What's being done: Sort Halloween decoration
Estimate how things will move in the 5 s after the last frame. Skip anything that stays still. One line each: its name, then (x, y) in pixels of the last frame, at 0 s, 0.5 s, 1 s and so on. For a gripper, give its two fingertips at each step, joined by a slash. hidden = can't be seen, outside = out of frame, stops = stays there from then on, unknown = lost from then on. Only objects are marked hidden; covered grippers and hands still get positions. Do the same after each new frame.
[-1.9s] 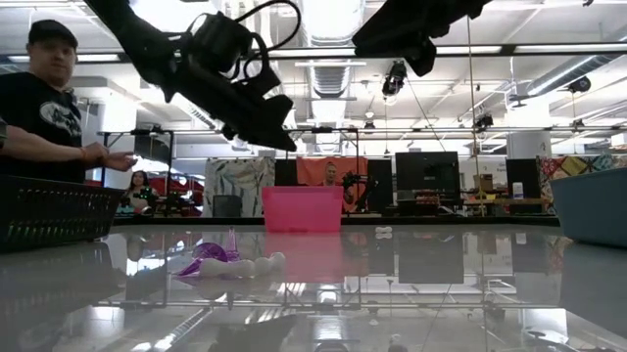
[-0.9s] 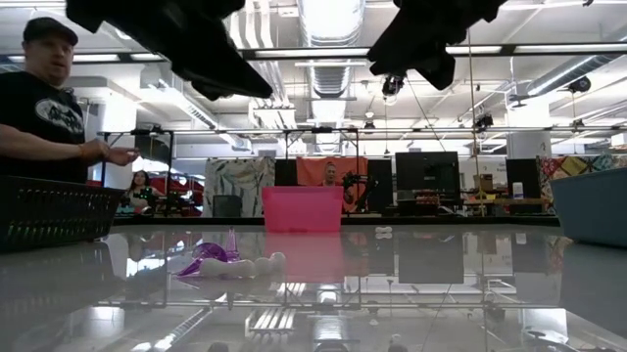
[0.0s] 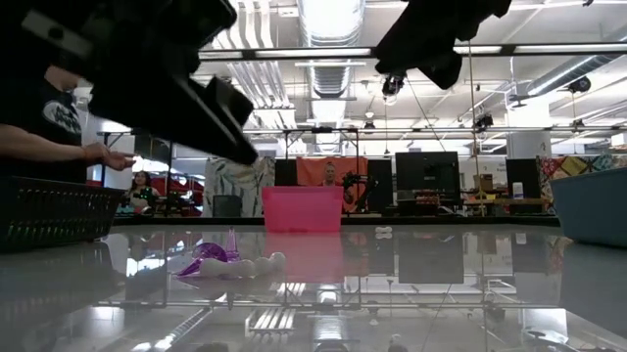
purple witch hat: (232, 248) (232, 248) (232, 248) (236, 249) (267, 182) (293, 120) (297, 107) (304, 94) (314, 74) (319, 69) hidden
robot's left gripper: (250, 152)/(234, 147) (246, 212)/(230, 210) (249, 233)/(233, 232) (241, 235)/(240, 235) (266, 179)/(266, 179) (297, 90)/(297, 90) (297, 92)/(297, 92) (303, 85)/(303, 85) (313, 61)/(313, 61) (317, 51)/(317, 51) (317, 51)/(317, 51)
robot's right gripper: (375, 58)/(377, 68) (372, 98)/(374, 106) (371, 95)/(373, 104) (371, 95)/(373, 103) (372, 93)/(374, 102) (340, 96)/(339, 102) (327, 87)/(326, 96) (322, 82)/(321, 95) (315, 70)/(315, 85) (312, 67)/(313, 82) (310, 71)/(310, 77)

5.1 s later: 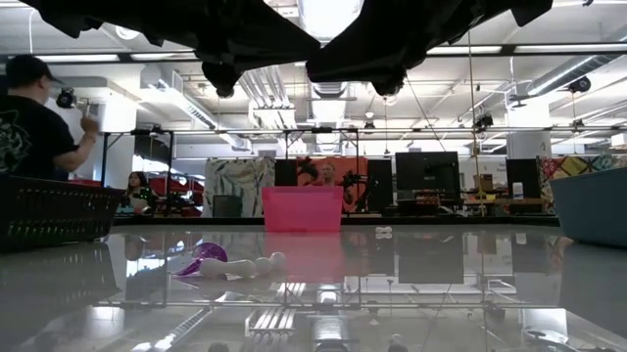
purple witch hat: hidden hidden hidden (489, 117) (615, 145) hidden hidden hidden hidden hidden hidden
robot's left gripper: (317, 51)/(317, 51) (317, 53)/(318, 48) (305, 61)/(309, 47) (281, 54)/(281, 41) (275, 55)/(275, 43) (275, 55)/(275, 43) (266, 76)/(266, 65) (254, 93)/(252, 84) (248, 83)/(244, 75) stops
robot's right gripper: (310, 73)/(310, 76) (311, 76)/(311, 79) (364, 104)/(364, 107) (481, 118)/(481, 121) outside outside (527, 112)/(531, 120) (442, 151)/(443, 151) (390, 164)/(390, 165) (379, 163)/(378, 162) (374, 174)/(373, 172)

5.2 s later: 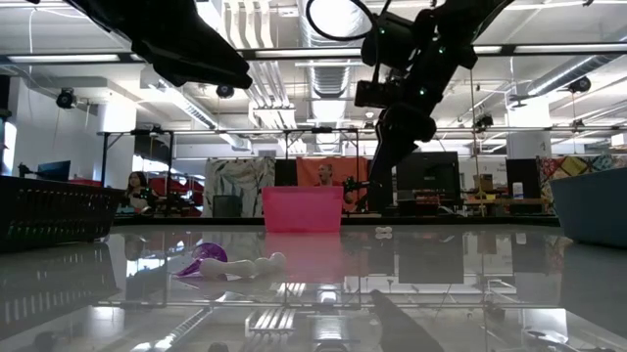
white toy bone: (383, 230) (383, 230) (383, 230) (383, 230) (384, 230) (386, 223) (372, 188) (354, 147) hidden hidden hidden
robot's left gripper: (248, 83)/(245, 72) (250, 80)/(247, 69) (250, 80)/(247, 69) (252, 76)/(249, 64) (253, 74)/(251, 62) (253, 74)/(251, 63) (253, 74)/(251, 63) (254, 73)/(252, 61) (254, 72)/(252, 60) (253, 74)/(251, 63) (252, 76)/(250, 63)
robot's right gripper: (372, 176)/(371, 174) (371, 183)/(371, 181) (371, 191)/(370, 189) (384, 208)/(384, 207) (381, 234)/(381, 231) (382, 227)/(382, 227) (370, 175)/(370, 175) (349, 144)/(349, 144) (313, 126)/(313, 126) (302, 133)/(304, 133) (301, 126)/(307, 130)

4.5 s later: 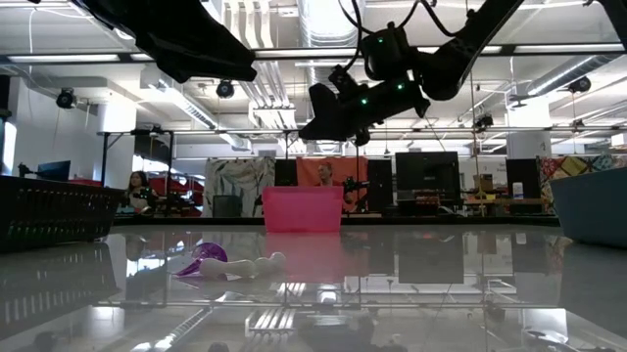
purple witch hat: (205, 259) (205, 259) (205, 259) (205, 259) (205, 259) (207, 259) (220, 256) (241, 212) (288, 123) (302, 91) (315, 60)
robot's left gripper: (253, 74)/(251, 63) (252, 76)/(250, 63) (247, 98)/(241, 82) (248, 158)/(226, 148) (231, 202)/(193, 199) (226, 258)/(191, 267) (215, 261)/(205, 264) (226, 226)/(226, 227) (288, 103)/(288, 103) (304, 66)/(304, 66) (308, 61)/(308, 61)
robot's right gripper: (302, 133)/(304, 133) (301, 126)/(307, 130) (328, 98)/(331, 104) (341, 56)/(341, 66) (349, 38)/(348, 51) (348, 41)/(347, 53) (349, 40)/(348, 52) (360, 46)/(358, 58) (345, 62)/(341, 71) (322, 61)/(317, 70) (316, 52)/(312, 61)

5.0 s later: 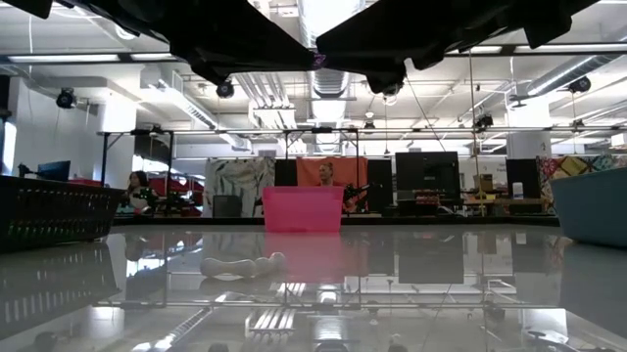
purple witch hat: (315, 60) (366, 93) (417, 125) (556, 150) hidden hidden hidden hidden hidden hidden hidden
white toy bone: (227, 268) (227, 268) (227, 268) (227, 268) (227, 268) (227, 268) (227, 268) (227, 268) (230, 268) (239, 264) (237, 257)
robot's left gripper: (308, 61)/(308, 61) (308, 63)/(308, 62) (301, 82)/(302, 75) (291, 100)/(291, 94) (284, 106)/(278, 97) (240, 161)/(215, 150) (229, 220)/(199, 218) (233, 256)/(205, 259) (236, 282)/(218, 291) (224, 291)/(223, 292) (220, 270)/(220, 270)
robot's right gripper: (316, 52)/(312, 61) (315, 58)/(315, 58) (377, 107)/(377, 107) (588, 127)/(588, 127) (623, 146)/(618, 151) (557, 138)/(553, 145) (546, 136)/(543, 144) (539, 136)/(535, 144) (530, 135)/(528, 143) (528, 135)/(526, 142) (524, 135)/(522, 142)

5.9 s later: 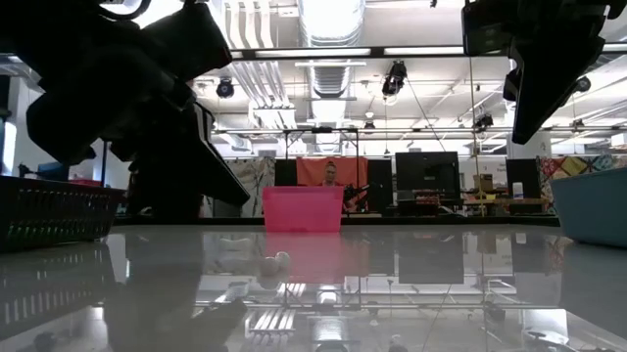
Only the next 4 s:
white toy bone: (235, 242) (234, 241) (232, 240) (232, 240) (232, 240) (232, 240) (234, 239) (239, 238) (260, 220)
robot's left gripper: (245, 202)/(245, 202) (229, 218)/(228, 225) (223, 237)/(223, 242) (232, 233)/(232, 235) (249, 236)/(243, 243) (235, 205)/(227, 210) (240, 239)/(231, 245) (239, 243)/(239, 244) (255, 224)/(255, 224)
robot's right gripper: (521, 133)/(518, 141) (516, 131)/(513, 139) (511, 131)/(508, 139) (507, 132)/(504, 139) (507, 133)/(505, 140) (504, 132)/(501, 139) (498, 131)/(496, 137) (494, 128)/(492, 135) (488, 124)/(487, 132)

